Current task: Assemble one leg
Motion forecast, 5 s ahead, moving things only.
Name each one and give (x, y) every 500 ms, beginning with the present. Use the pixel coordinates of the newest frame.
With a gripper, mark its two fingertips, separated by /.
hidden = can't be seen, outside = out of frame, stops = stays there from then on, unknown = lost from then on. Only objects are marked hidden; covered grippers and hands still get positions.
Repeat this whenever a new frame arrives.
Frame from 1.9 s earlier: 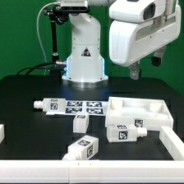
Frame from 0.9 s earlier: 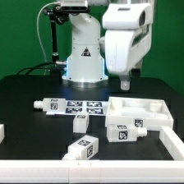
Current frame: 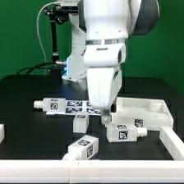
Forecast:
white table leg with tags: (125, 133) (125, 133) (125, 133) (121, 132) (95, 123) (70, 114) (50, 115) (48, 118) (47, 120) stops
gripper: (108, 120)/(112, 111) (115, 131)/(120, 120) (118, 139)/(122, 129) (118, 136)/(121, 131) (72, 104)/(76, 99) (65, 104)/(70, 100) (42, 119)/(47, 113) (38, 120)/(44, 114) (37, 115)/(51, 103) (52, 114)/(67, 102) (52, 113)/(70, 101)

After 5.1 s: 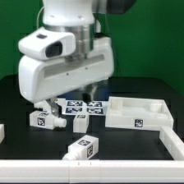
white table leg with tags: (82, 149) (82, 149) (82, 149) (82, 149) (82, 149) (82, 149) (83, 149) (86, 149) (79, 147) (54, 145) (44, 144)
gripper: (55, 113)/(77, 102) (64, 120)/(87, 107) (67, 120)/(95, 109) (72, 121)/(101, 111) (77, 127)/(110, 119) (77, 127)/(111, 121) (73, 142)/(107, 141) (72, 153)/(106, 153) (75, 152)/(90, 151) (34, 147)/(49, 145) (33, 147)/(55, 146)

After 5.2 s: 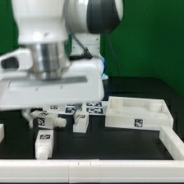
white square tabletop: (139, 114) (139, 114) (139, 114) (139, 114) (139, 114) (142, 114) (141, 105) (133, 91) (126, 102) (124, 114) (128, 119)
gripper: (36, 133)/(66, 130) (64, 100)/(95, 97) (85, 96)/(114, 95) (95, 98)/(122, 97) (99, 111)/(124, 111) (108, 113)/(124, 113) (109, 107)/(111, 107) (95, 86)/(97, 86) (91, 106)/(93, 106) (87, 113)/(90, 113) (86, 120)/(89, 120)

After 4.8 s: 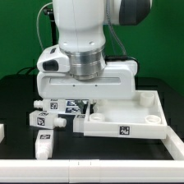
white square tabletop: (125, 115) (132, 126) (134, 137) (134, 144) stops
gripper: (87, 113)/(90, 113) (92, 127)/(94, 127) (90, 131)/(92, 131) (90, 145)/(93, 146) (90, 148)/(93, 148) (70, 128)/(101, 128) (70, 113)/(101, 113) (70, 111)/(98, 112) (70, 114)/(98, 115) (73, 116)/(99, 117) (77, 118)/(94, 118)

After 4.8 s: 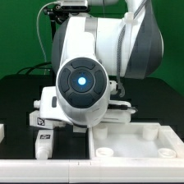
white table leg with tags: (81, 122) (87, 120) (105, 106) (124, 94) (151, 94) (156, 97) (164, 108) (169, 119) (170, 127) (170, 132) (170, 134)
gripper: (75, 117)/(97, 119) (81, 116)/(92, 117) (99, 92)/(111, 93) (111, 93)/(125, 94) (139, 92)/(155, 92) (145, 95)/(161, 95) (157, 105)/(172, 104) (161, 120)/(177, 120) (160, 124)/(175, 123) (160, 130)/(175, 129) (160, 133)/(175, 132)

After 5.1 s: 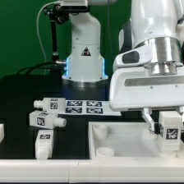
white table leg with tags: (170, 135) (174, 135) (174, 135) (174, 135) (170, 134) (170, 135) (170, 135) stops
gripper: (160, 133)/(175, 132) (154, 128)/(182, 127) (157, 120)/outside (152, 127)/outside (162, 125)/(180, 126) (163, 125)/(177, 129) (164, 124)/(173, 129) (159, 120)/outside (152, 127)/outside (159, 129)/(180, 128) (161, 128)/(177, 131)

